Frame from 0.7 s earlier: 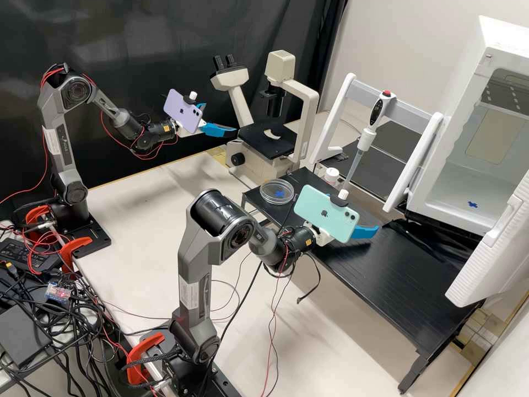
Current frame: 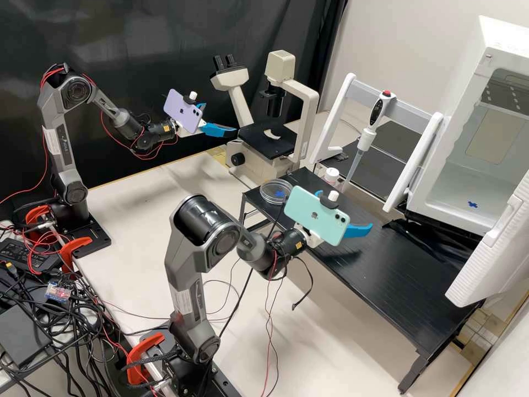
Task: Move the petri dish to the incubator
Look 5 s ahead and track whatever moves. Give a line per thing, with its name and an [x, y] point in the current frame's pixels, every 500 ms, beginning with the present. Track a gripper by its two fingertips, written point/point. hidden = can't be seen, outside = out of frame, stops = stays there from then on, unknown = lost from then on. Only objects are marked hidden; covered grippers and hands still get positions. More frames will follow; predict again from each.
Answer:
clear petri dish: [277, 192] [277, 192] [277, 192] [277, 192] [277, 192] [277, 192] [288, 195] [344, 212] hidden hidden hidden
robot's right gripper: [367, 228]/[324, 198] [315, 198]/[267, 180] [305, 203]/[257, 188] [297, 198]/[267, 189] [298, 198]/[268, 189] [297, 197]/[266, 187] [298, 198]/[268, 188] [354, 223]/[325, 205] [437, 225]/[407, 200] [489, 225]/[458, 198] [493, 217]/[463, 193]

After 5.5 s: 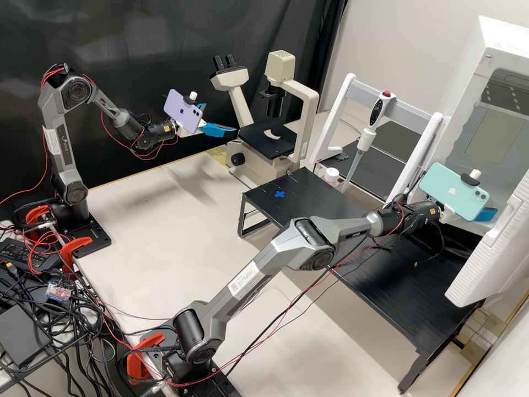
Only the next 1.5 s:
robot's right gripper: [494, 214]/[464, 192] [506, 229]/[461, 193] [504, 234]/[458, 198] [495, 239]/[449, 200]

